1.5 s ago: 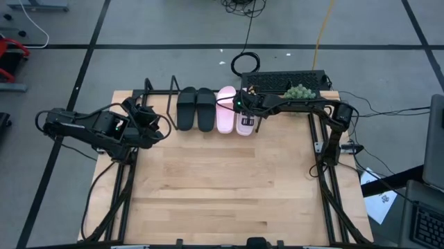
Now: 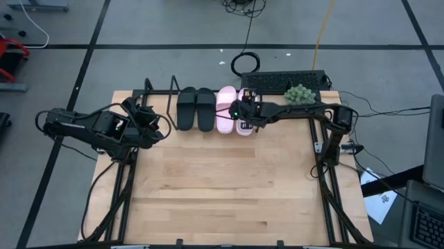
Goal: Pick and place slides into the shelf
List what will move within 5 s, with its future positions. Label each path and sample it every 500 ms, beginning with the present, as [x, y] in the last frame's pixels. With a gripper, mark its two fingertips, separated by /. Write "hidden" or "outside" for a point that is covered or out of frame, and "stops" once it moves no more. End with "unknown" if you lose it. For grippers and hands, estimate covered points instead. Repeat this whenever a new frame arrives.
robot's left gripper: [153, 107]/[161, 116] [153, 118]/[160, 127] [161, 140]/[166, 149] [169, 139]/[169, 139] [173, 124]/[173, 124] [179, 125]/[179, 125] [183, 129]/[183, 129] [184, 129]/[184, 129] [188, 132]/[188, 132] [173, 130]/[173, 130] [169, 136]/[169, 136]
robot's right gripper: [242, 108]/[243, 99] [241, 115]/[245, 106] [252, 147]/[253, 144] [260, 129]/[260, 129] [250, 109]/[250, 109] [274, 102]/[274, 102] [277, 115]/[277, 115] [276, 118]/[276, 118] [277, 121]/[277, 121] [277, 126]/[277, 126] [275, 129]/[275, 129]

